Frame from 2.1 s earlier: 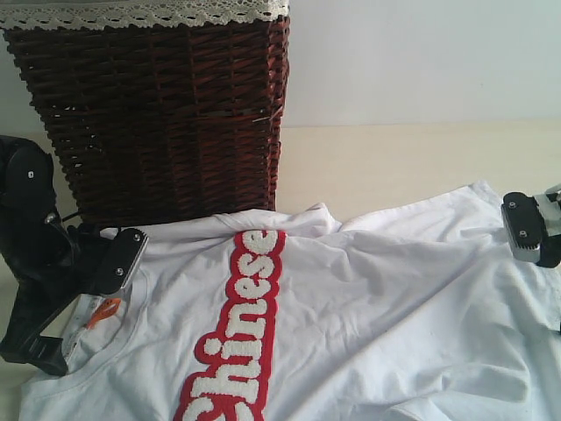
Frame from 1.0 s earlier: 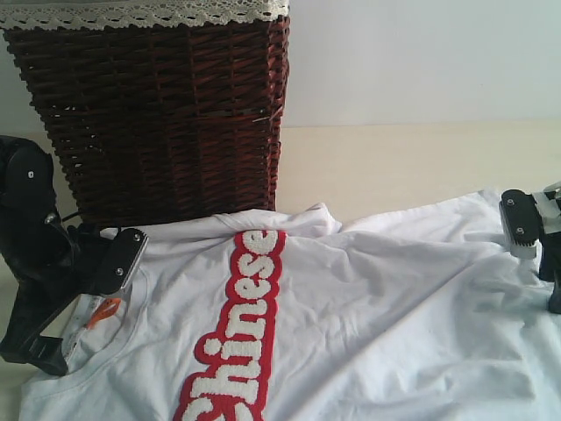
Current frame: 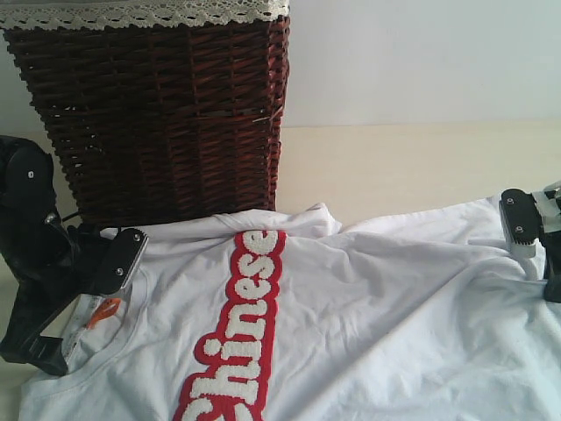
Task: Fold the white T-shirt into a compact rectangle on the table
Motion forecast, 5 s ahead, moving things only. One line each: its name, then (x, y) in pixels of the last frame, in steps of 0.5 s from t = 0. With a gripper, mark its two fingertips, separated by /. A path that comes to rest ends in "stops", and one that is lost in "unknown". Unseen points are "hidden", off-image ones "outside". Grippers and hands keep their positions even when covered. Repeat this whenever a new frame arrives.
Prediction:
white T-shirt with red lettering: (311, 326) (311, 326) (311, 326) (311, 326) (311, 326) (311, 326) (311, 326) (311, 326) (309, 326) (301, 324) (283, 273)
robot's left gripper: (104, 296)/(63, 372) (104, 296)/(63, 372) (107, 292)/(66, 368) (107, 292)/(68, 368) (81, 339)/(78, 344) (81, 339)/(78, 344) (81, 339)/(78, 344) (83, 337)/(80, 342) (85, 334)/(82, 339) (87, 306)/(84, 311) outside
robot's right gripper: (549, 304)/(548, 299) (549, 304)/(548, 299) (549, 304)/(548, 299) (549, 304)/(548, 299) (549, 304)/(548, 299) (549, 304)/(547, 300) (549, 304)/(547, 300) (548, 304)/(547, 299) (517, 298)/(518, 294) (526, 280)/(528, 276) outside

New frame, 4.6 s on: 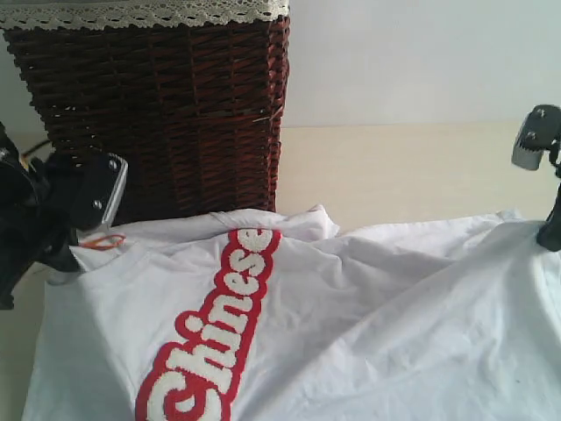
white T-shirt with red lettering: (298, 323) (279, 261) (270, 229) (280, 242) (300, 267) (320, 348) (298, 334) (279, 325) (264, 321) (248, 317) (245, 316)
robot's left gripper: (81, 268)/(79, 274) outside outside outside outside outside outside outside/(11, 189) outside outside (52, 351)/(52, 352)
robot's right gripper: (539, 252)/(540, 247) outside outside outside outside outside outside (548, 208)/outside (542, 200)/outside (489, 266)/(489, 266) (478, 270)/(478, 270)

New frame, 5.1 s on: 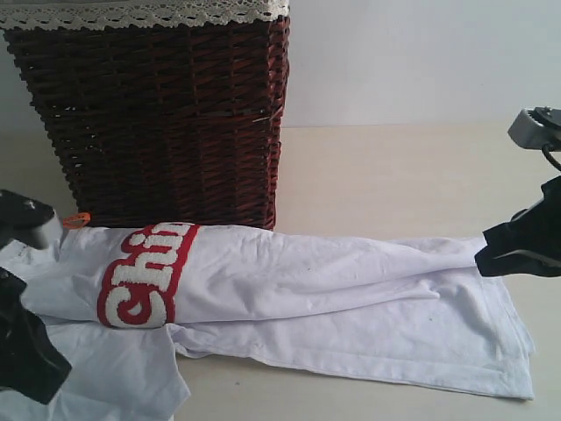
white T-shirt with red lettering: (245, 316) (250, 332) (254, 346) (250, 346) (246, 346) (241, 335) (241, 335) (241, 335) (241, 335) (274, 346) (307, 355)
robot's left gripper: (60, 373)/(60, 374) (106, 380)/(106, 381) outside (91, 416)/(92, 416) (148, 364)/(149, 364) (150, 311)/(150, 311) (163, 250)/(163, 250) (218, 349)/(219, 350) (140, 340)/(140, 340) (138, 364)/(138, 364) (128, 357)/(128, 357)
robot's right gripper: (478, 266)/(478, 266) (475, 254)/(476, 254) (473, 259)/(473, 259) (471, 264)/(471, 264) (471, 262)/(471, 262) (471, 262)/(471, 262) (465, 289)/(465, 289) (441, 332)/(441, 332) (437, 342)/(437, 342) (463, 358)/(463, 358) outside

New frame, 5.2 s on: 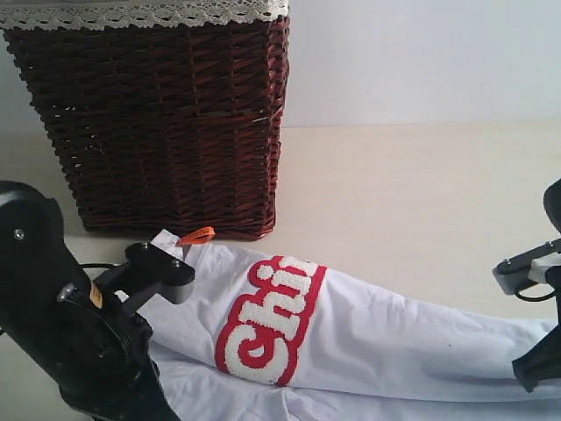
white T-shirt with red lettering: (311, 355) (311, 360) (297, 377) (294, 382) (294, 382) (294, 382) (294, 382) (294, 382) (294, 382) (292, 365) (289, 348)
robot's left gripper: outside outside outside outside (168, 416)/(168, 416) (172, 314)/(173, 315) (116, 306)/(158, 314) (129, 312)/(168, 320) (156, 308)/(160, 309) (170, 237)/(172, 238) (123, 215)/(163, 212)
robot's right gripper: outside (537, 325)/(537, 325) (526, 326)/(526, 326) (525, 331)/(525, 331) (524, 331)/(525, 331) (523, 331)/(524, 331) (509, 334)/(510, 334) (506, 334)/(506, 334) (505, 332)/(505, 332) stops

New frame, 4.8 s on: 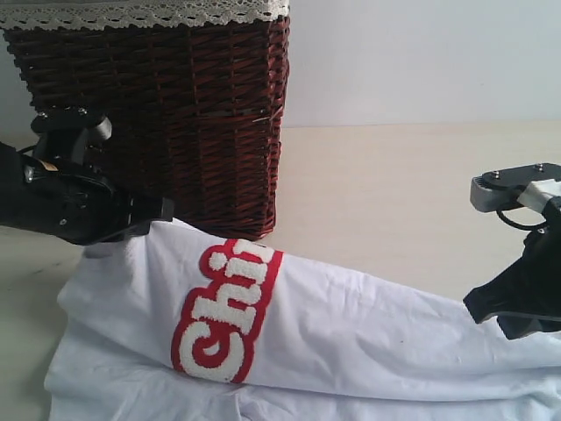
white T-shirt with red lettering: (289, 346) (289, 351) (289, 351) (291, 350) (302, 339) (311, 329) stops
robot's left gripper: (150, 226)/(152, 226) (170, 249)/(193, 255) (183, 258)/(209, 267) (184, 250)/(210, 258) (170, 277)/(196, 286) (165, 338)/(189, 355) (226, 321)/(227, 321) (173, 306)/(173, 306) (151, 309)/(151, 309) (166, 286)/(166, 286) (202, 303)/(202, 303)
robot's right gripper: (502, 330)/(502, 330) (459, 357)/(464, 353) (435, 359)/(456, 322) (461, 358)/(464, 349) (473, 262)/(474, 261) (503, 255)/(532, 229) (457, 349)/(457, 349) (514, 328)/(514, 328) (552, 339)/(553, 338) (518, 316)/(518, 316) (509, 300)/(509, 300)

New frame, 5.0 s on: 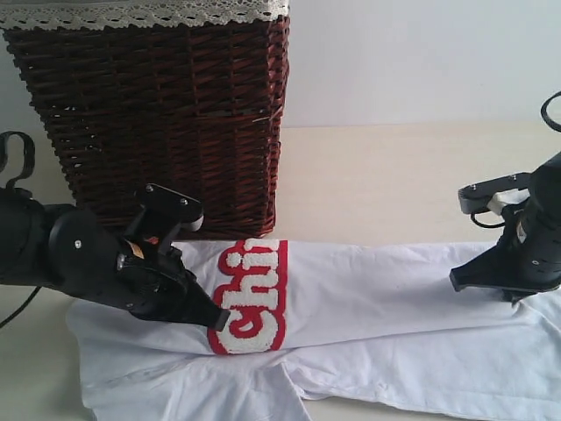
white T-shirt with red lettering: (311, 326) (313, 325) (314, 325) (314, 325) (315, 325) (314, 344) (314, 353) stops
robot's left gripper: (202, 303)/(202, 303) (147, 306)/(148, 307) (180, 316)/(183, 318) outside outside outside (201, 419)/outside (232, 315)/(245, 372) (182, 340)/(208, 392) (201, 375)/outside (224, 360)/(225, 362)
robot's right gripper: (509, 300)/(509, 300) (521, 292)/(521, 292) (511, 296)/(511, 296) (498, 274)/(499, 274) (486, 259)/(487, 259) (486, 259)/(486, 259) (480, 258)/(480, 258) stops

